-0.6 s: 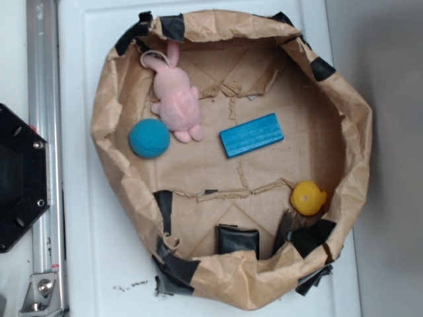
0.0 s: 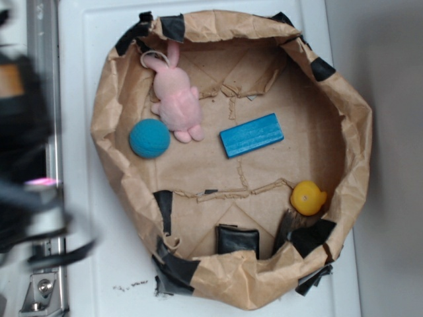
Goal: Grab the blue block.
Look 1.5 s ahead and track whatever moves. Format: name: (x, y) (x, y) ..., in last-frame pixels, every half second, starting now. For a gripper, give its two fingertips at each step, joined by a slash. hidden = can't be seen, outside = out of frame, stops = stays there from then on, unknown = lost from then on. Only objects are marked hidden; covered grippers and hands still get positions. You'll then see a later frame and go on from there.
black robot gripper: outside (232, 158)/(217, 109) (262, 156)/(247, 112) (264, 153)/(254, 120)

